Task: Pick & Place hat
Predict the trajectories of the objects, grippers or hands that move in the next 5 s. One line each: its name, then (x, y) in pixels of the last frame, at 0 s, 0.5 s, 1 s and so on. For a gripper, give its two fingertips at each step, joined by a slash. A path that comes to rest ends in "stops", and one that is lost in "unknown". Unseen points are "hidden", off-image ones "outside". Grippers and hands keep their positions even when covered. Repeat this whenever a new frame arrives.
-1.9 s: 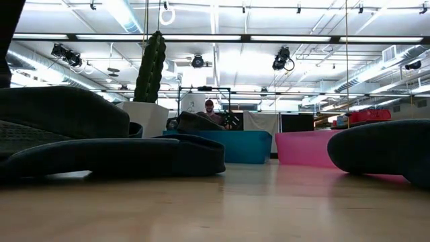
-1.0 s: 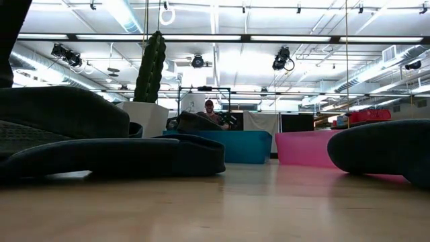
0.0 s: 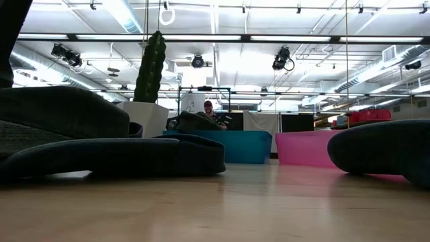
dark gray visor hat: hidden hidden hidden hidden hidden hidden hidden hidden hidden (254, 13) (259, 40)
robot's left gripper: outside outside outside outside outside outside outside outside outside outside (272, 4)/(273, 3)
robot's right gripper: outside outside outside outside outside outside outside outside outside outside/(361, 14) outside/(360, 12)

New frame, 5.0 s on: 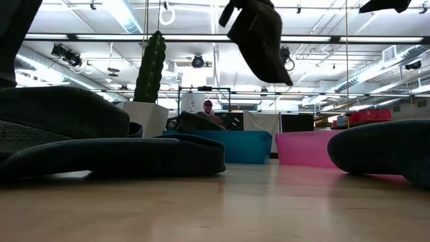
dark gray visor hat: (259, 40) (237, 71) (236, 84) (230, 101) (225, 107) (219, 113) (215, 118) (212, 123) stops
robot's left gripper: (272, 4)/(273, 3) (251, 38)/(251, 37) (255, 56)/(255, 55) (252, 73)/(252, 73) (243, 93)/(244, 93) (233, 101)/(233, 101) (226, 105)/(226, 105) (220, 124)/(220, 124) (214, 126)/(215, 126) (213, 120)/(218, 121) (209, 95)/(223, 94)

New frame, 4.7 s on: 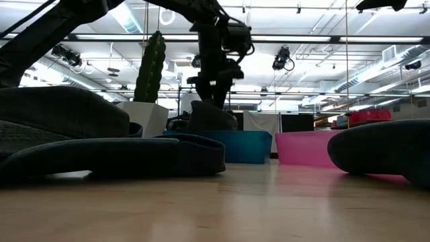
robot's left gripper: (211, 111)/(221, 111) (208, 83)/(223, 80) (212, 43)/(216, 40) (204, 16)/(205, 15) (206, 18)/(207, 17) (107, 52)/(121, 53) (93, 39)/(125, 38) (123, 63)/(149, 66) (171, 70)/(160, 60) (116, 85)/(87, 71) (106, 115)/(81, 106)
robot's right gripper: outside/(356, 9) outside/(357, 11) outside/(357, 11) outside/(357, 10) outside/(358, 12) (365, 1)/(359, 13) (364, 0)/(359, 12) outside/(358, 12) outside/(359, 12) outside/(359, 13) outside/(356, 14)

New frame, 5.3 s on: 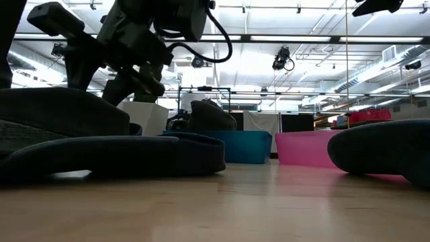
dark visor hat with gray band: (58, 122) (52, 122) (56, 86) hidden hidden hidden hidden hidden hidden hidden hidden
robot's left gripper: (97, 121)/(73, 111) (71, 112)/(69, 111) (79, 43)/(79, 43) outside outside outside outside outside outside outside outside
robot's right gripper: (355, 3)/(353, 16) (355, 4)/(352, 16) (355, 4)/(352, 16) (355, 4)/(352, 16) outside outside outside/(303, 19) outside outside outside outside

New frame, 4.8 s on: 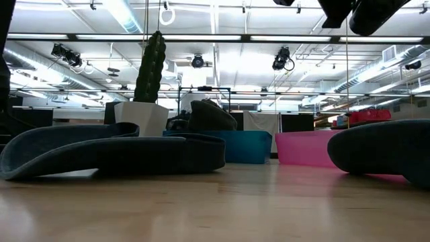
dark gray visor hat: (212, 123) (212, 123) (212, 123) (212, 123) (212, 123) (212, 123) (211, 125) (211, 130) stops
dark visor hat with gray band: hidden hidden hidden hidden (235, 73) (225, 85) (221, 104) (225, 117) (227, 120) stops
robot's right gripper: outside outside outside (295, 39)/(295, 40) (271, 52)/(271, 53) (246, 65)/(246, 66) (244, 94)/(244, 95) (249, 108)/(249, 109) (253, 117)/(254, 119) (243, 100)/(252, 119) (247, 95)/(259, 118)

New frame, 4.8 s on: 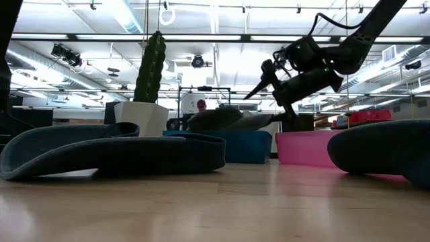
dark visor hat with gray band: (227, 120) (226, 121) (225, 123) (224, 124) (219, 123) (216, 122) stops
robot's left gripper: outside outside outside outside outside outside outside (188, 1)/outside (76, 35)/(93, 35) (30, 51)/(52, 54) (91, 80)/(103, 78)
robot's right gripper: (244, 97)/(256, 121) (259, 97)/(273, 118) (263, 94)/(277, 115) (249, 105)/(265, 123) (245, 114)/(260, 132) (258, 77)/(271, 97) (296, 59)/(297, 62) (311, 52)/(312, 55) (328, 49)/(328, 51) (328, 46)/(328, 49) (326, 44)/(326, 47)

